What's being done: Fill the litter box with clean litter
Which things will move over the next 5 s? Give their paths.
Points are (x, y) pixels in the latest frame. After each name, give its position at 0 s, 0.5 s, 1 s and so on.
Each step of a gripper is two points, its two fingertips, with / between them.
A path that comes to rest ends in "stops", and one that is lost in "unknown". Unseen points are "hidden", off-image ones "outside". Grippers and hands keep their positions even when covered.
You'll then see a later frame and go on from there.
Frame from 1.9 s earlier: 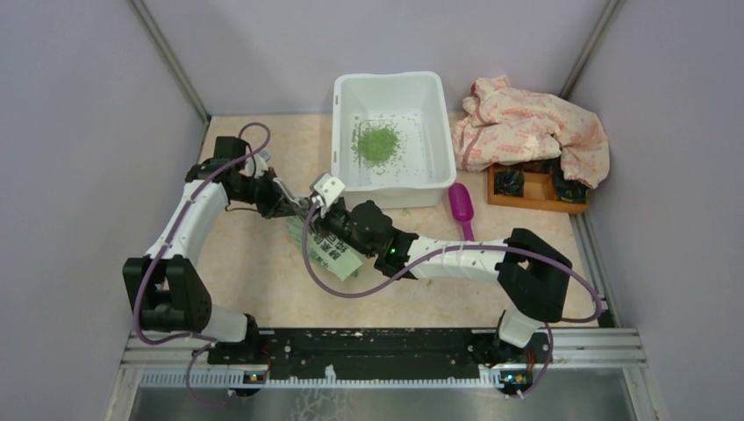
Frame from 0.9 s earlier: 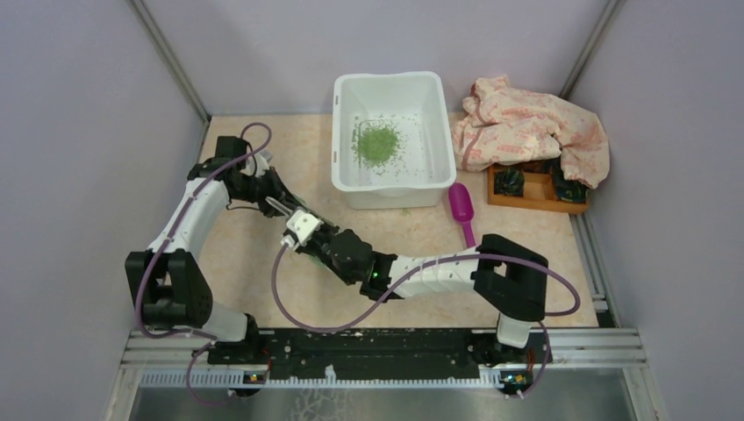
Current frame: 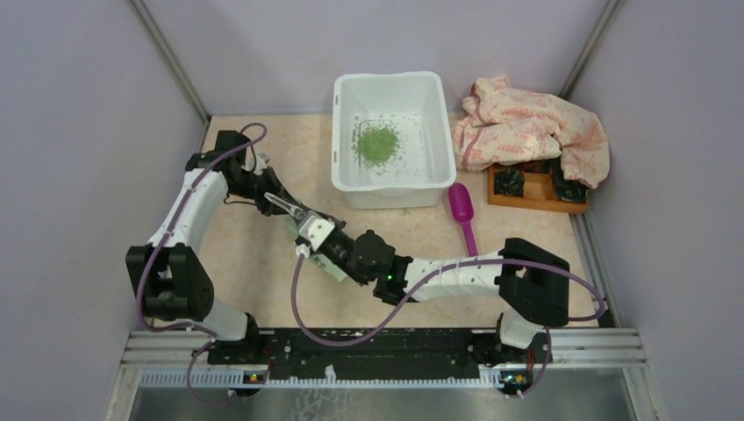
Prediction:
green litter bag: (321, 242) (321, 244) (320, 245) (323, 229) stops
black-and-white bag clip: (285, 206) (286, 202) (289, 210) (301, 200) (352, 146) (344, 142) (324, 167) (316, 182) (317, 190) (317, 197) (317, 202)
robot's left gripper: (305, 210)/(305, 210) (304, 216)/(304, 216) (304, 214)/(304, 214) (306, 209)/(306, 209) (306, 205)/(306, 205) (305, 172)/(309, 164) (304, 164)/(308, 155) (306, 178)/(310, 170) (304, 190)/(310, 177) (301, 201)/(314, 174) (308, 210)/(322, 181)
robot's right gripper: (294, 212)/(299, 205) (294, 208)/(299, 202) (295, 217)/(300, 210) (300, 216)/(305, 209) (351, 155)/(357, 151) (347, 146)/(353, 142) (331, 169)/(335, 164) (322, 191)/(326, 186) (323, 193)/(327, 188) (322, 205)/(325, 200) (322, 204)/(325, 199)

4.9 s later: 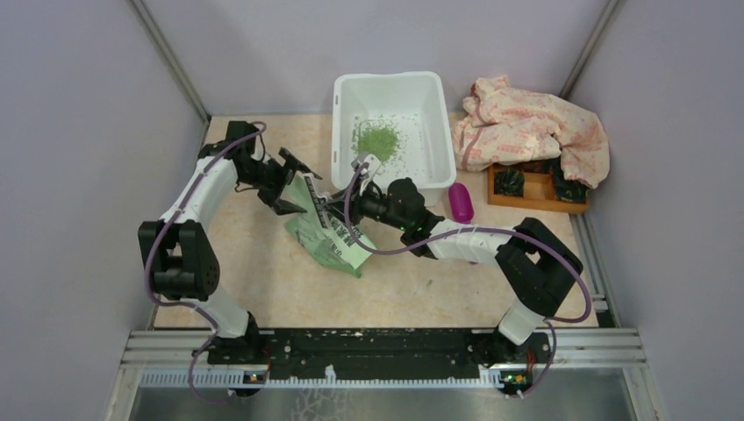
green litter bag: (327, 227) (328, 229) (329, 232) (329, 237) (328, 241) (325, 242) (324, 244) (323, 246) stops
black-and-white bag clip: (316, 201) (320, 207) (324, 206) (329, 194) (332, 204) (332, 230) (323, 233) (307, 220) (294, 215) (283, 212) (283, 212)
robot's left gripper: (307, 209)/(321, 179) (312, 210)/(323, 189) (316, 209)/(324, 192) (313, 226)/(322, 209) (313, 227)/(317, 219) (310, 232)/(313, 227) (310, 231)/(310, 231) stops
robot's right gripper: (322, 204)/(325, 199) (325, 209)/(329, 205) (326, 210)/(330, 206) (339, 203)/(343, 199) (337, 205)/(341, 200) (332, 246)/(335, 240) (342, 241)/(345, 235) (313, 213)/(317, 206) (288, 227)/(293, 220) (289, 218)/(294, 212) (289, 221)/(294, 214)

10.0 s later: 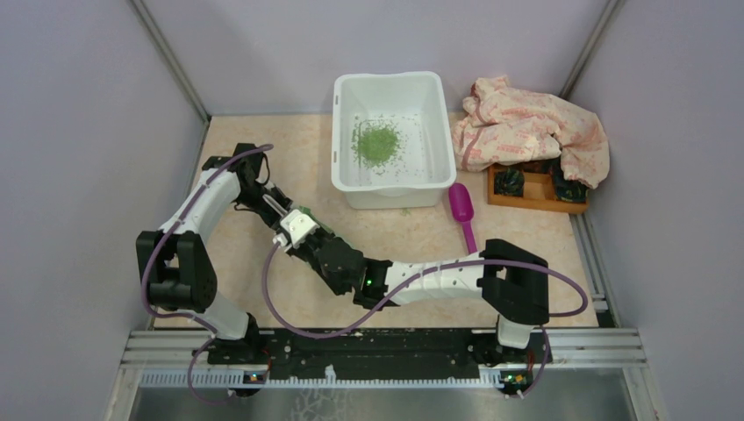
black-and-white bag clip: (282, 212) (283, 213) (285, 216) (286, 219) (283, 219) (275, 214) (284, 213) (294, 212) (295, 212) (308, 220) (309, 223)
robot's right gripper: (289, 220)/(295, 215) (291, 220)/(297, 215) (294, 224)/(299, 218) (299, 227)/(304, 221) (306, 226)/(311, 219) (301, 226)/(305, 219) (315, 251)/(326, 232) (327, 243)/(340, 227) (335, 239)/(337, 237) (350, 234)/(350, 233) (355, 239)/(356, 237)

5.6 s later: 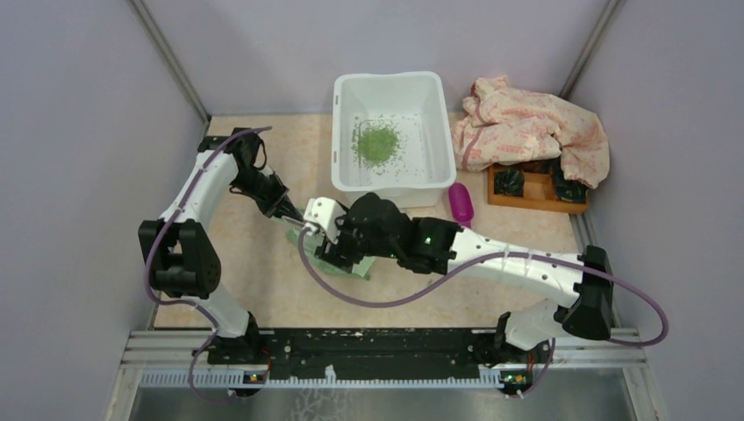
robot's left gripper: (304, 220)/(304, 220) (304, 221)/(304, 221) (305, 220)/(305, 220) (305, 219)/(305, 219) (306, 219)/(306, 219) (306, 218)/(306, 218) (305, 219)/(305, 219) (299, 221)/(304, 215) (300, 212)/(304, 207) (298, 214)/(308, 202) (306, 209)/(306, 208)
robot's right gripper: (324, 253)/(332, 227) (312, 251)/(322, 226) (313, 234)/(320, 219) (314, 229)/(318, 222) (312, 226)/(315, 218) (317, 225)/(321, 217) (319, 224)/(322, 217) (320, 231)/(327, 218) (357, 229)/(368, 214) (357, 237)/(367, 221) (359, 238)/(368, 222)

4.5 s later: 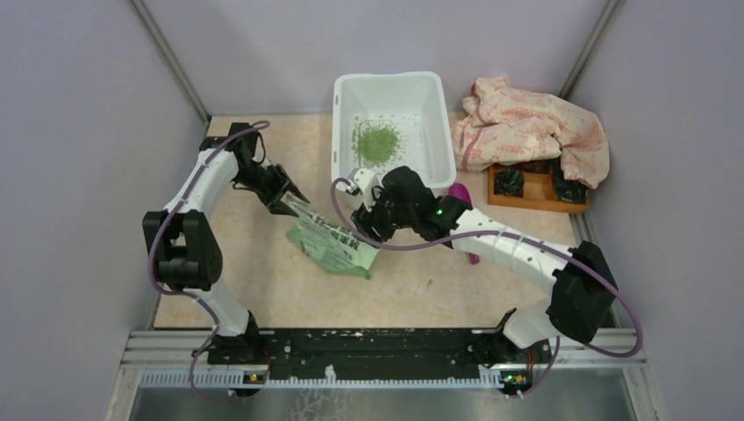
green litter bag: (332, 243) (331, 243) (328, 242) (330, 243) (338, 246) (338, 244) (339, 244) (344, 243) (351, 237) (352, 232) (352, 230)
black-and-white bag clip: (314, 219) (317, 220) (314, 220) (316, 229) (325, 237) (329, 235) (330, 235) (334, 231) (342, 217) stops
robot's left gripper: (298, 214)/(308, 202) (306, 209)/(306, 208) (302, 204)/(302, 204) (297, 218)/(297, 218) (300, 236)/(306, 226) (305, 242)/(318, 215) (307, 251)/(317, 219) (266, 206)/(290, 195) (277, 205)/(303, 214) (296, 199)/(317, 219) (310, 211)/(327, 232)
robot's right gripper: (357, 237)/(367, 221) (359, 238)/(368, 222) (359, 244)/(365, 232) (363, 241)/(363, 240) (382, 227)/(383, 226) (384, 226)/(384, 226) (386, 228)/(386, 227) (387, 229)/(387, 228) (387, 210)/(388, 210) (383, 205)/(383, 204) (381, 201)/(381, 201)

